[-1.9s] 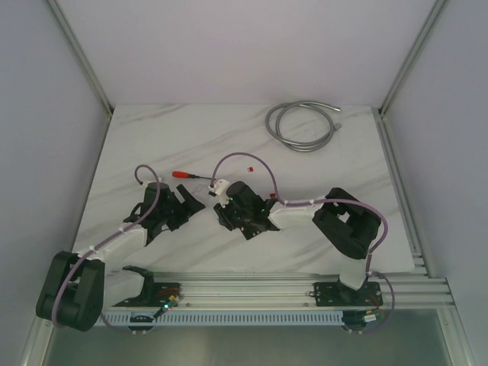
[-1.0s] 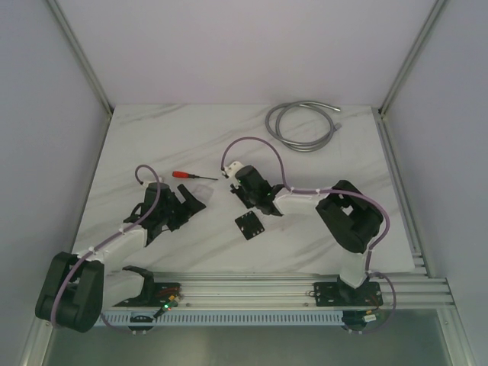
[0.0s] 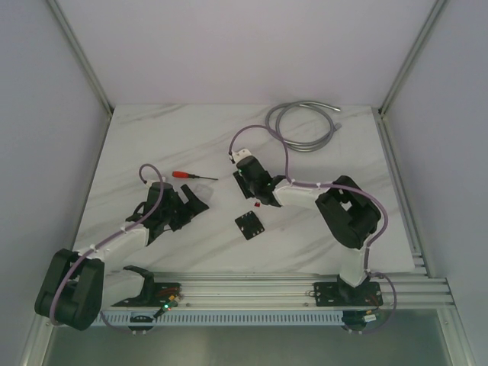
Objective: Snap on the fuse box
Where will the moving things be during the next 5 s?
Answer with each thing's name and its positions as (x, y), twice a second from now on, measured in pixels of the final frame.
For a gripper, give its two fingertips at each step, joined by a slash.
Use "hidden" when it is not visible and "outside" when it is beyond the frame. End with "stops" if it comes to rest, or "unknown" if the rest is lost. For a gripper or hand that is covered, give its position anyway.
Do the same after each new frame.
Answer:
robot's left gripper: (190, 219)/(207, 207) (191, 219)/(208, 207) (192, 220)/(208, 208) (192, 220)/(209, 208) (193, 220)/(210, 209) (197, 219)/(214, 208) (204, 214)/(221, 207) (220, 200)/(233, 196) (235, 197)/(244, 196) (239, 192)/(245, 192) (241, 191)/(241, 191)
robot's right gripper: (246, 188)/(253, 183) (248, 192)/(257, 187) (253, 195)/(262, 190) (249, 190)/(257, 185) (250, 193)/(256, 189) (251, 193)/(255, 190) (251, 191)/(255, 189) (249, 187)/(254, 186) (243, 183)/(248, 184) (241, 186)/(246, 187) (240, 188)/(244, 189)

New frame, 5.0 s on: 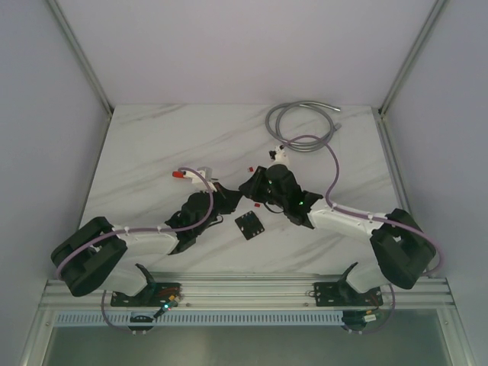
small blue fuse: hidden (241, 187) (247, 195) (252, 203) hidden hidden hidden hidden hidden hidden hidden
robot's left gripper: (241, 191)/(241, 191) (240, 189)/(240, 189) (248, 196)/(248, 196) (253, 205)/(253, 205) (254, 207)/(254, 207) (233, 194)/(243, 199) (211, 204)/(232, 202) (207, 209)/(228, 203) stops
robot's right gripper: (240, 188)/(244, 189) (249, 181)/(257, 182) (255, 190)/(260, 183) (253, 204)/(255, 198) (254, 205)/(254, 205) (258, 199)/(258, 199) (255, 204)/(255, 204) (253, 210)/(253, 210) stops

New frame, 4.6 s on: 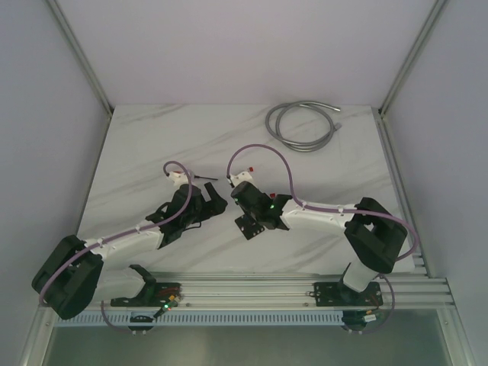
robot's left gripper: (205, 209)/(225, 202) (205, 210)/(225, 203) (205, 210)/(225, 203) (205, 210)/(225, 202) (205, 210)/(225, 202) (205, 210)/(225, 202) (205, 210)/(225, 203) (205, 210)/(225, 203) (208, 212)/(227, 205) (220, 221)/(235, 216) (229, 229)/(241, 225)

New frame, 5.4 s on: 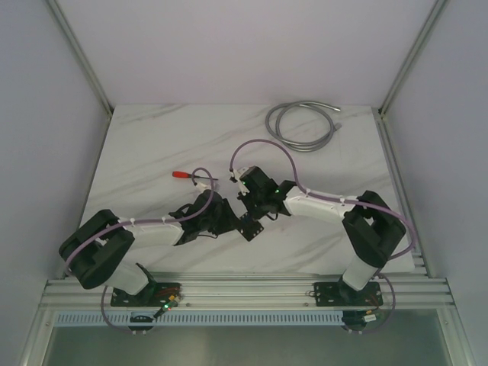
robot's left gripper: (235, 227)/(242, 224) (235, 226)/(242, 224) (234, 224)/(240, 221) (231, 222)/(238, 219) (231, 222)/(237, 219) (231, 222)/(237, 219) (231, 222)/(237, 219) (230, 222)/(237, 219) (228, 221)/(235, 219) (214, 212)/(232, 206) (204, 212)/(225, 205)
robot's right gripper: (251, 214)/(251, 214) (251, 213)/(251, 213) (251, 213)/(251, 213) (248, 214)/(251, 212) (251, 212)/(254, 211) (250, 213)/(252, 212) (250, 214)/(250, 214) (251, 216)/(251, 216) (250, 215)/(252, 214) (266, 199)/(276, 195) (271, 197)/(281, 194)

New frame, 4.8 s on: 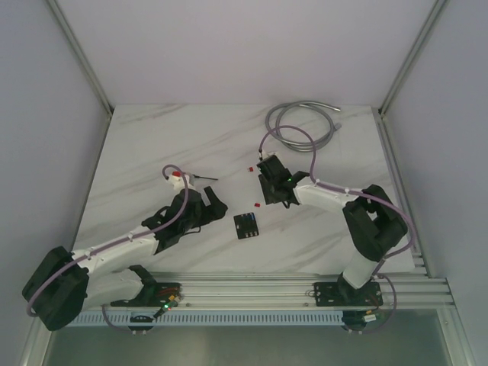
robot's left gripper: (205, 213)/(225, 206) (202, 209)/(223, 202) (202, 210)/(222, 203) (203, 212)/(224, 205) (207, 214)/(227, 208) (220, 208)/(237, 204) (216, 208)/(235, 203) stops
robot's right gripper: (270, 198)/(280, 194) (267, 194)/(277, 191) (269, 194)/(276, 191) (269, 194)/(275, 192) (270, 196)/(274, 194) (267, 198)/(271, 197) (264, 200)/(274, 199) (261, 196)/(272, 196) (262, 198)/(270, 197) stops

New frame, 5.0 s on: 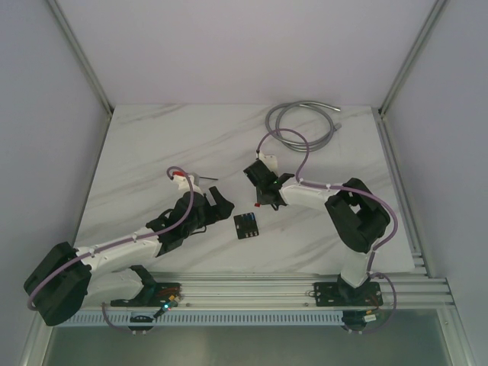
small red fuse: hidden hidden hidden hidden hidden (246, 194) (246, 198) (252, 211) (254, 216) (254, 216) hidden
robot's left gripper: (213, 210)/(232, 204) (222, 208)/(239, 204) (239, 202)/(249, 202) (243, 198)/(249, 198) (248, 196)/(248, 196) (242, 193)/(242, 193) (245, 199)/(245, 199) (250, 212)/(250, 212) (254, 216)/(254, 216) (254, 216)/(254, 216) (244, 214)/(249, 218)
robot's right gripper: (264, 199)/(269, 198) (261, 191)/(266, 191) (252, 188)/(257, 189) (249, 192)/(253, 192) (248, 192)/(253, 193) (254, 186)/(263, 187) (259, 194)/(265, 187) (256, 211)/(258, 202) (255, 216)/(255, 211) (255, 215)/(255, 215) (261, 201)/(261, 201)

